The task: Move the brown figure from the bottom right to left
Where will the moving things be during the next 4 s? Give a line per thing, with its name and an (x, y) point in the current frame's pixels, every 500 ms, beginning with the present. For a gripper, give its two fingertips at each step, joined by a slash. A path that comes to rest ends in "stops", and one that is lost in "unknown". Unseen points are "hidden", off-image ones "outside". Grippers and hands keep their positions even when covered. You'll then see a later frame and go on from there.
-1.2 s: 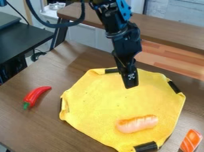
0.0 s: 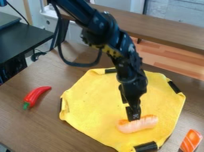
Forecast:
orange-brown toy sausage: (137, 124) (137, 125) (138, 126) (126, 109) (101, 82) (74, 66) (63, 65) (61, 68) (60, 70)
black robot gripper: (135, 120)/(126, 102) (140, 133)/(133, 115) (143, 138)/(137, 122) (131, 116)/(124, 104) (106, 87)/(99, 77) (79, 72)/(71, 63) (69, 69)/(60, 61) (69, 71)/(60, 64) (69, 72)/(59, 65)

